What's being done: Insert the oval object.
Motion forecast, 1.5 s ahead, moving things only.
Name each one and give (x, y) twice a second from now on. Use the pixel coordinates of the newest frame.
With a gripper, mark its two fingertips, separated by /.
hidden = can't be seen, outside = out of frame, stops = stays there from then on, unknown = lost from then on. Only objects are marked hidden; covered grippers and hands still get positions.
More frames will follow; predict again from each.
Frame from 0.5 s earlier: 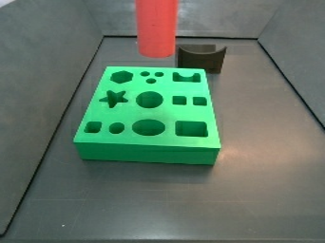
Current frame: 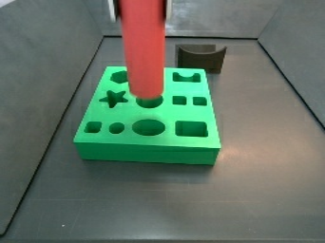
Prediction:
red oval peg: (144, 42) (146, 79) (151, 97) (149, 106)
robot gripper: (116, 21)/(167, 21) (120, 67)/(168, 69) (127, 90)/(173, 92) (126, 100)/(170, 103)

